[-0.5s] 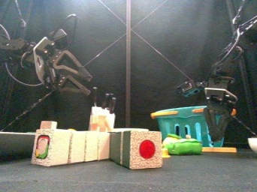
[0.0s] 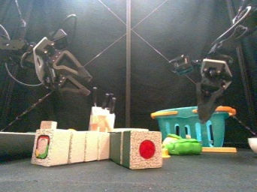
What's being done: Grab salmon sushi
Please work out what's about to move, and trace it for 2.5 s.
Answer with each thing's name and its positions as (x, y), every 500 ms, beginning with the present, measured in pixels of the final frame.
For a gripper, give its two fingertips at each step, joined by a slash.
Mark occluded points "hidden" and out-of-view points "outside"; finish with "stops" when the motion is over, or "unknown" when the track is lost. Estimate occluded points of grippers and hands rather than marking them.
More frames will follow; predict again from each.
right gripper: (202, 123)/(204, 122) outside outside outside outside (248, 131)/(255, 131)

